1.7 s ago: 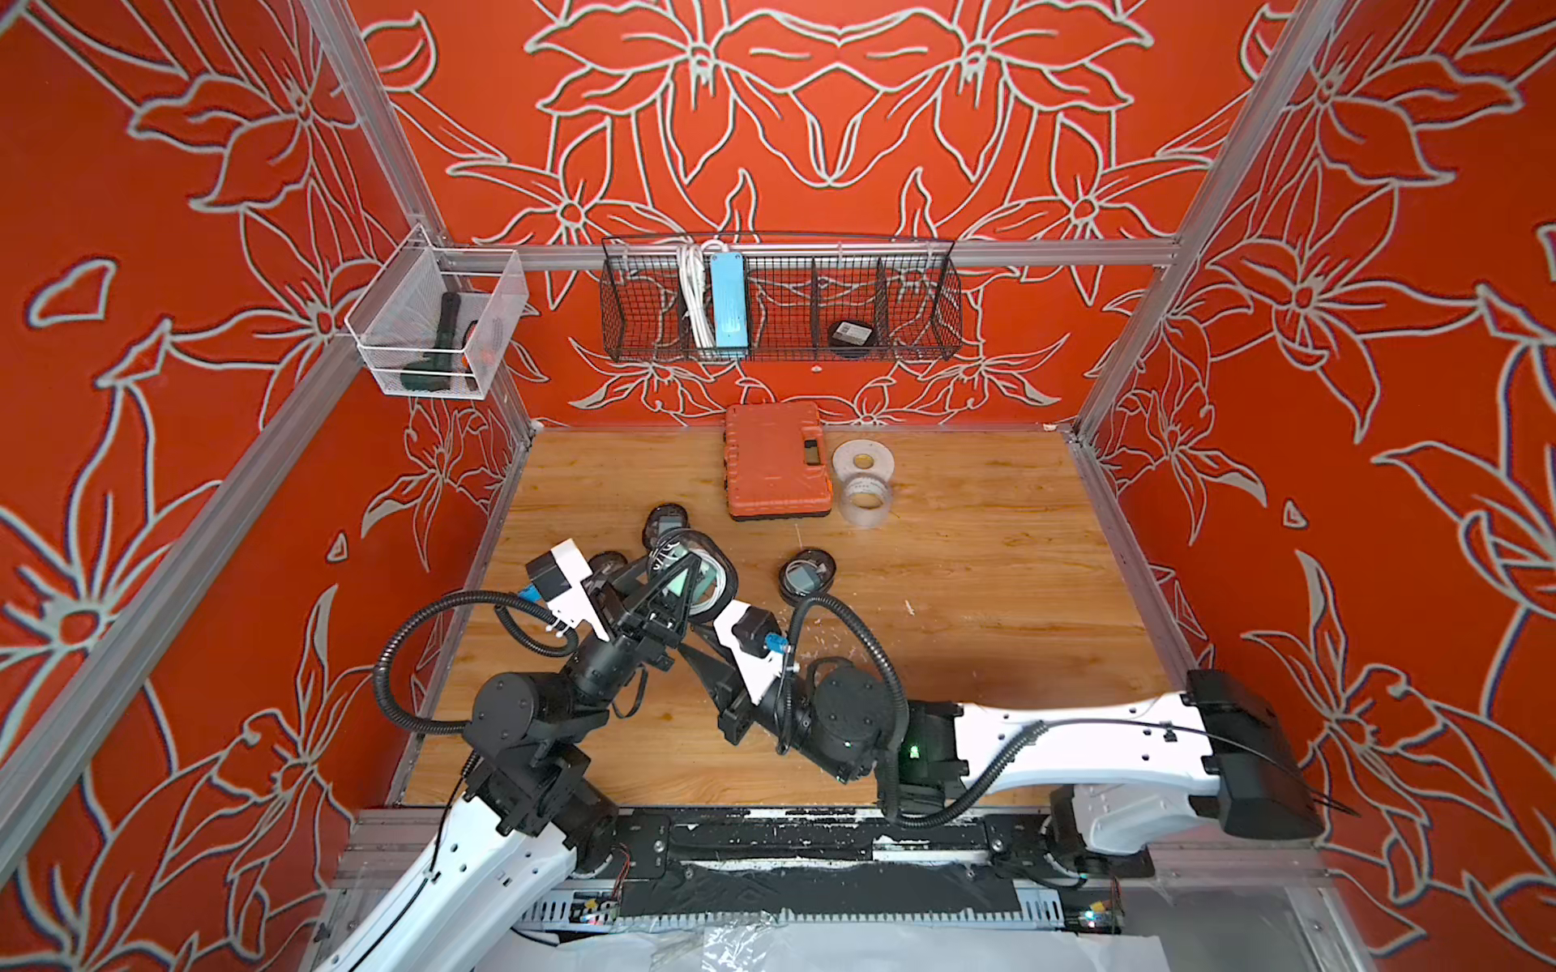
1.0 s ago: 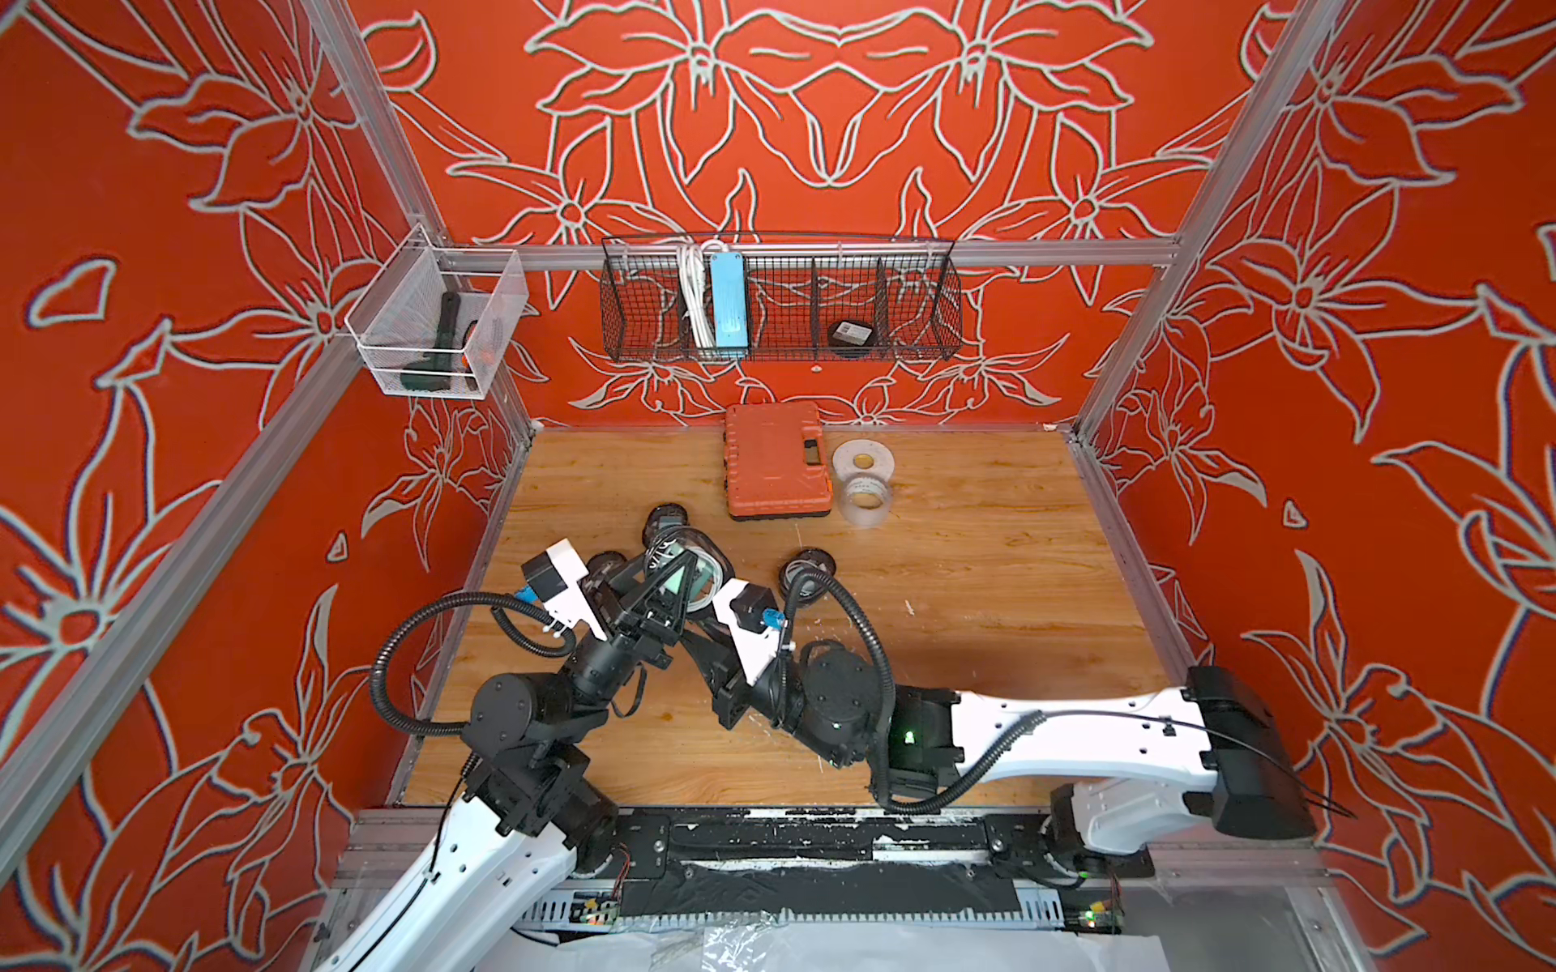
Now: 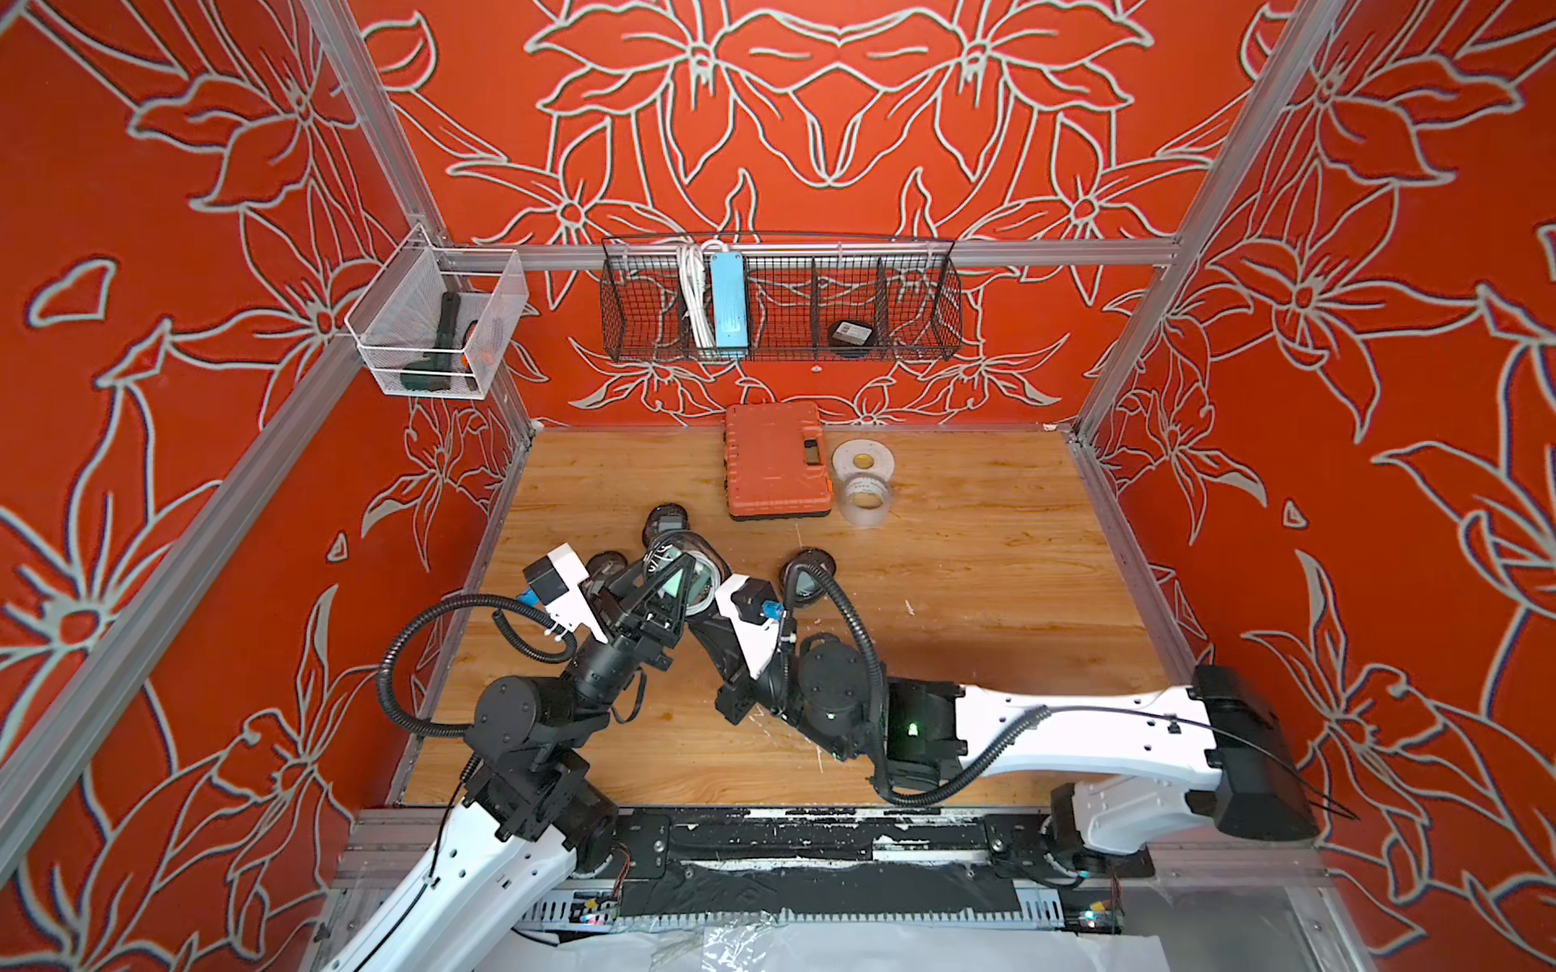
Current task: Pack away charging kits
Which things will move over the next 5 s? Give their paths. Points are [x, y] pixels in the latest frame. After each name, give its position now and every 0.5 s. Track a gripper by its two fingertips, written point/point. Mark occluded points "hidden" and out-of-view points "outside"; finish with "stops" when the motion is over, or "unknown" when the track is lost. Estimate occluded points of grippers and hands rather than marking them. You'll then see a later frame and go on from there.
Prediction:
black oval zip pouch with green charger: [686, 573] [711, 578] [737, 583] [744, 593] [731, 593] [728, 601] [733, 600] [742, 592] [752, 584] [764, 590] [766, 591]
left gripper: [671, 554]/[690, 571] [699, 560]/[716, 577] [727, 566]/[742, 583] [734, 578]/[749, 595] [719, 578]/[736, 595] [717, 585]/[734, 602] [725, 585]/[740, 603] [739, 579]/[749, 600] [753, 573]/[757, 597] [766, 581]/[769, 605] [768, 581]/[771, 606]
right gripper: [686, 620]/[695, 612] [727, 615]/[735, 607] [768, 610]/[776, 603] [778, 615]/[785, 607] [767, 608]/[775, 601] [766, 607]/[773, 600] [769, 602]/[777, 594] [775, 592]/[782, 585] [781, 582]/[788, 575] [795, 597]/[802, 590] [795, 602]/[800, 595]

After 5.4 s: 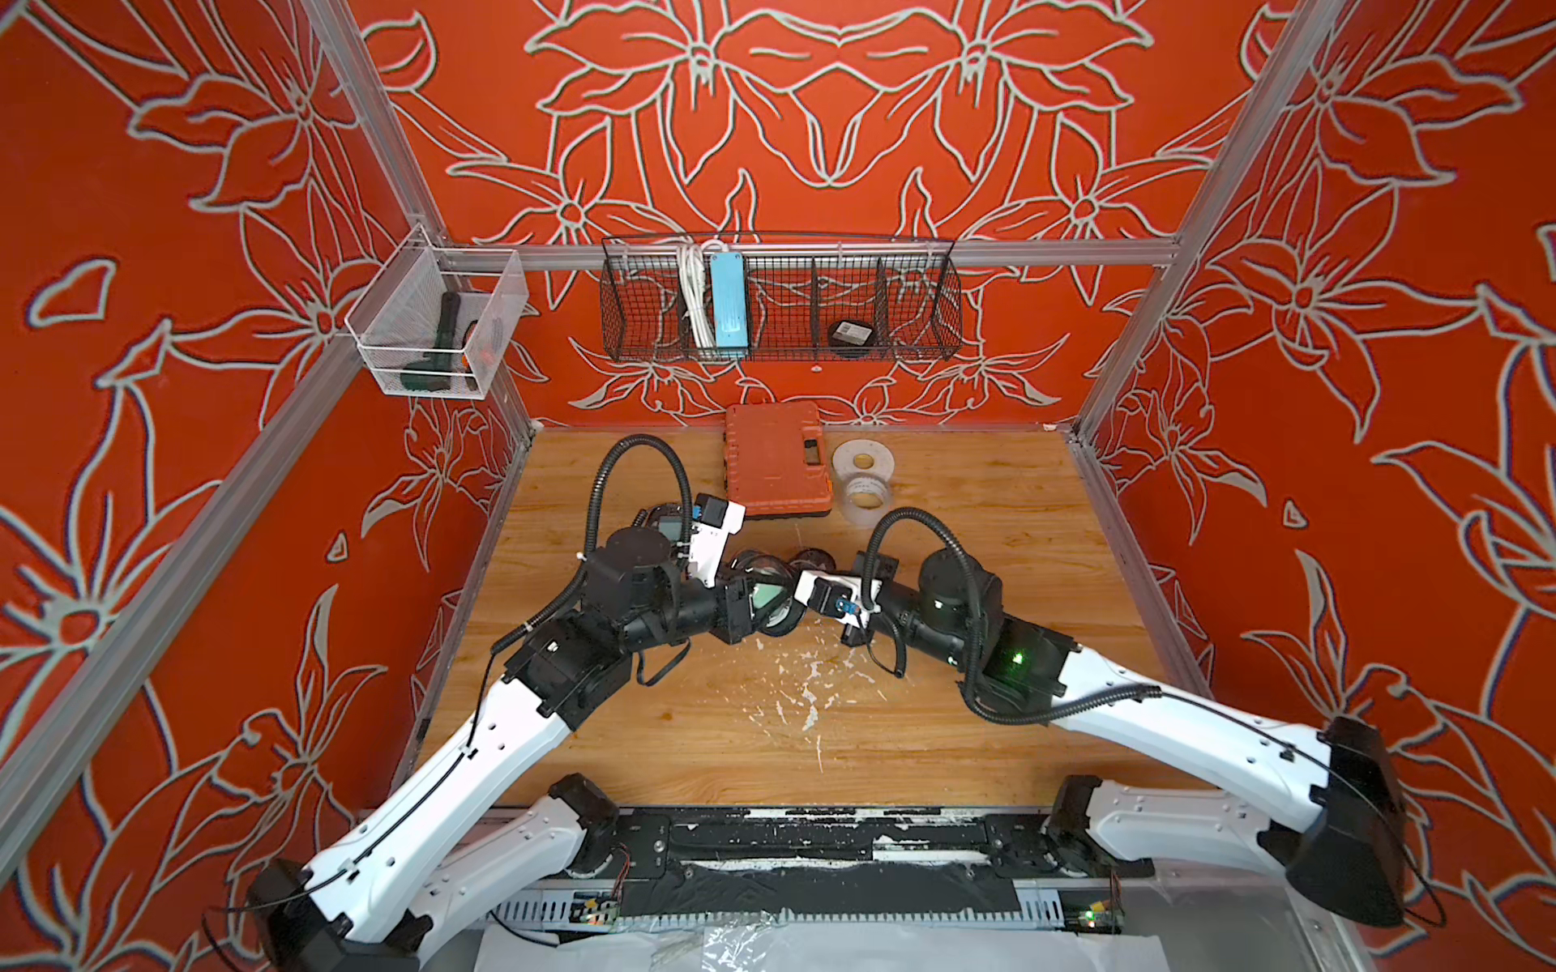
black oval zip pouch with green charger: [766, 593] [773, 582] [780, 571] [807, 549] [817, 520] [785, 535] [783, 540] [780, 549] [780, 572] [780, 580] [784, 585]
left gripper: [768, 583]/[771, 607] [771, 578]/[776, 604] [773, 573]/[780, 600] [732, 566]/[763, 612] [724, 552]/[751, 605] [756, 520]/[793, 571] [767, 532]/[795, 564] [775, 547]/[795, 565] [772, 570]/[784, 592] stops
right gripper: [795, 590]/[800, 583] [806, 572]/[811, 565] [817, 554]/[822, 547] [834, 520]/[839, 513] [851, 510]/[858, 503] [819, 537]/[827, 527] [818, 532]/[824, 523] [817, 532]/[822, 525] [816, 556]/[821, 549] [805, 559]/[808, 550] [804, 553]/[807, 543]

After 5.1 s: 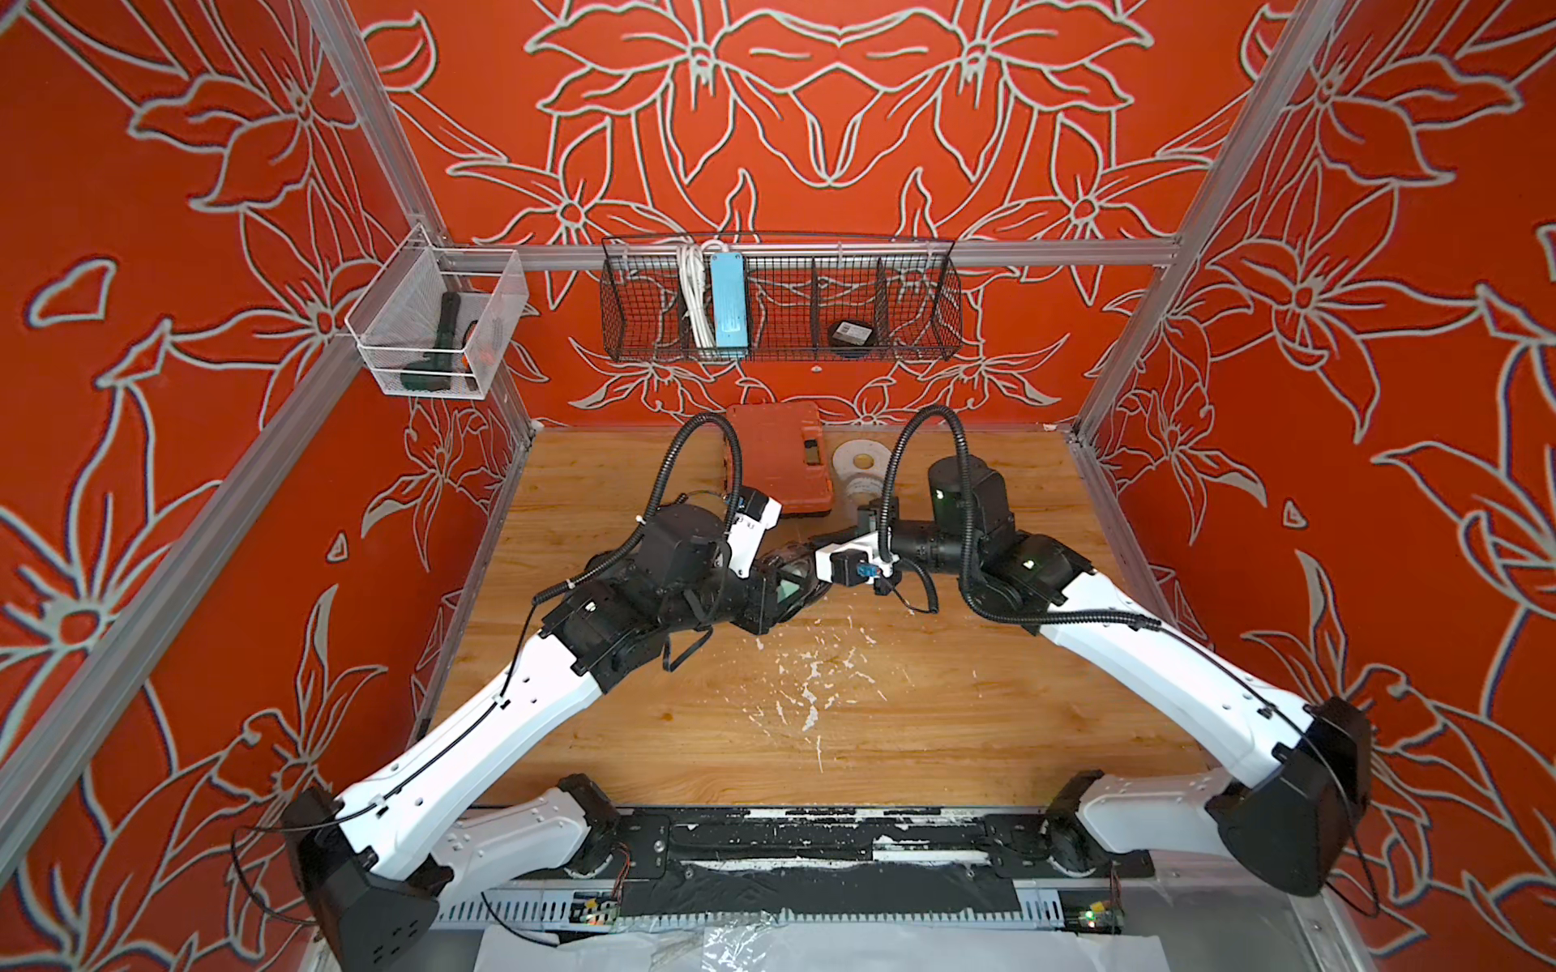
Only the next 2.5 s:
black oval zip pouch with green charger: [785, 586] [783, 628] [779, 646] [772, 655] [764, 659] [759, 661]
left gripper: [778, 581]/[785, 605] [786, 619]/[789, 644] [786, 630]/[786, 657] [753, 621]/[757, 644] [671, 594]/[691, 601] [622, 578]/[652, 576]
right gripper: [805, 552]/[807, 542] [827, 552]/[838, 542] [905, 570]/[915, 561] [967, 583]/[974, 575] [982, 583]/[992, 574] [992, 583]/[1002, 573]

